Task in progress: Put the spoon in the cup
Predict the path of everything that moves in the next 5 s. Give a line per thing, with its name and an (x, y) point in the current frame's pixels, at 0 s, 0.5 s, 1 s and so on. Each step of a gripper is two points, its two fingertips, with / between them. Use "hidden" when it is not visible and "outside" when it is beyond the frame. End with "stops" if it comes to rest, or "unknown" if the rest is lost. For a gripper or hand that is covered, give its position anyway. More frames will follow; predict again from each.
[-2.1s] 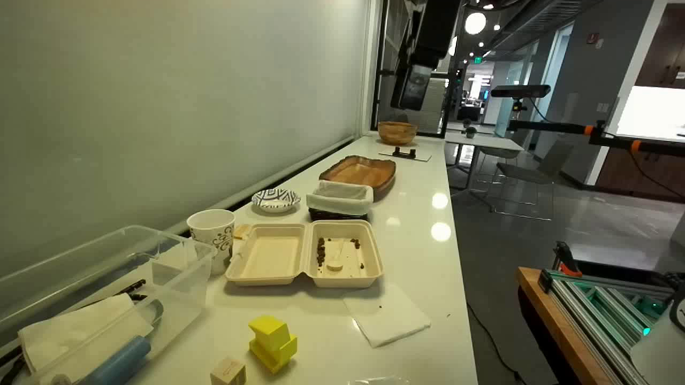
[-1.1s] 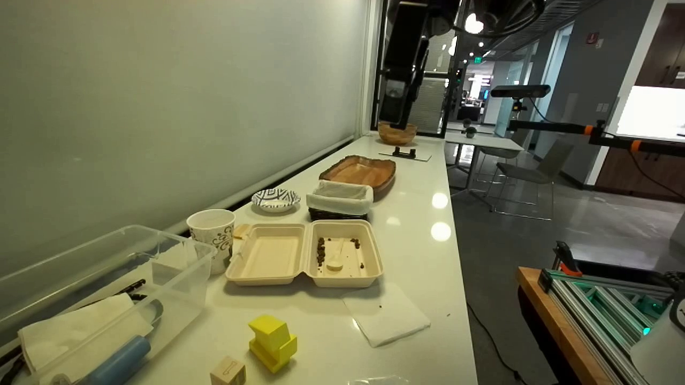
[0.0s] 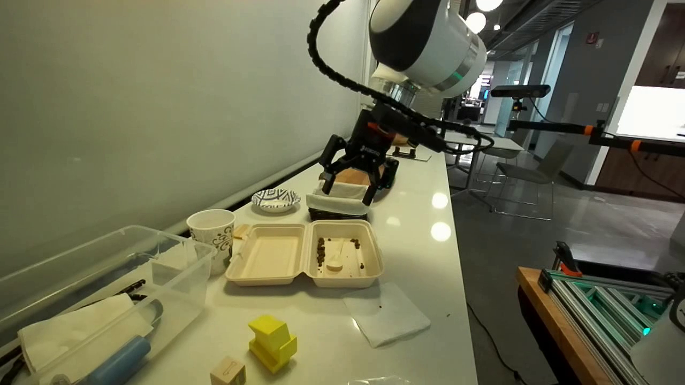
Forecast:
cream plastic spoon: (337, 256) (337, 256) (337, 256) (337, 256) (337, 256) (337, 256) (337, 256) (336, 255) (332, 249) (309, 210) (270, 185)
gripper: (364, 205)/(327, 195) (361, 221)/(325, 208) (361, 226)/(326, 214) (364, 230)/(328, 221) (358, 233)/(326, 227) (346, 245)/(324, 241) (344, 251)/(321, 248) (341, 255)/(324, 253) (334, 252)/(329, 252) (313, 216)/(307, 215) (263, 176)/(257, 174)

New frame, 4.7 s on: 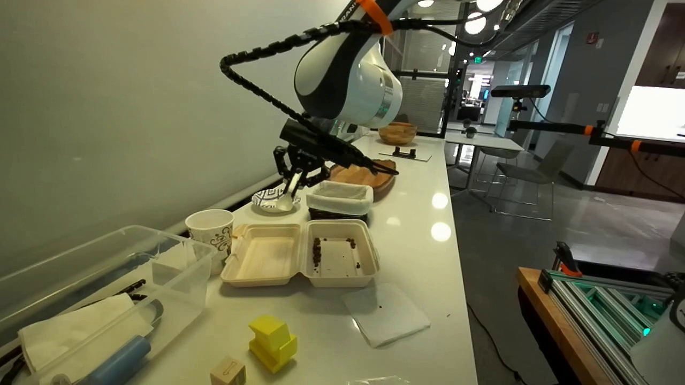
cream plastic spoon: (289, 192) (254, 178) (233, 170) (224, 176) (207, 187) (200, 200) (199, 209) (200, 218) (200, 223) stops
gripper: (291, 195)/(285, 193) (234, 169)/(227, 166) (237, 166)/(231, 163) (228, 166)/(221, 164) (205, 177)/(198, 176) (199, 191)/(192, 191) (199, 200)/(192, 200) (201, 206)/(194, 206) (205, 212)/(195, 213) (212, 200)/(176, 201) (223, 168)/(172, 163)

